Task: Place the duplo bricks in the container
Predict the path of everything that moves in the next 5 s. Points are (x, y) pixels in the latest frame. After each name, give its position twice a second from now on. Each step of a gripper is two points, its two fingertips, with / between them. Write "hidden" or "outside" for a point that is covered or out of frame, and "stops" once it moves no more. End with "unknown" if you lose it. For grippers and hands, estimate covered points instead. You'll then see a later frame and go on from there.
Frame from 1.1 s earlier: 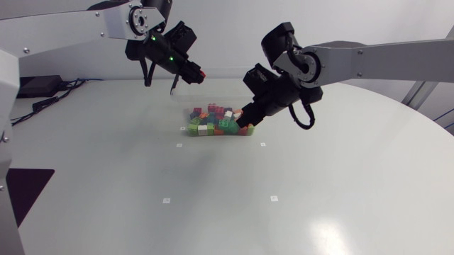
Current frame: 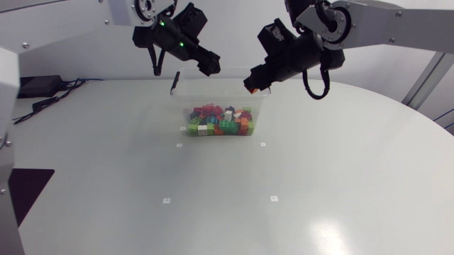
orange duplo brick: (253, 89) (236, 83) (223, 93) (217, 116) (213, 118) stops
robot's left gripper: (200, 62)/(221, 75) (179, 54)/(203, 69) (156, 55)/(182, 71) (131, 49)/(163, 68) (108, 60)/(142, 79) (73, 66)/(113, 82) (52, 78)/(96, 92) (43, 99)/(88, 109) (31, 109)/(78, 117) (41, 134)/(85, 139) (56, 155)/(96, 158)
robot's right gripper: (248, 90)/(253, 87) (236, 80)/(241, 78) (216, 82)/(223, 79) (220, 81)/(243, 72) (265, 71)/(293, 60) (315, 84)/(349, 74) (344, 97)/(385, 86) (359, 119)/(403, 109) (364, 133)/(410, 122) (363, 147)/(408, 140) (357, 157)/(399, 155)

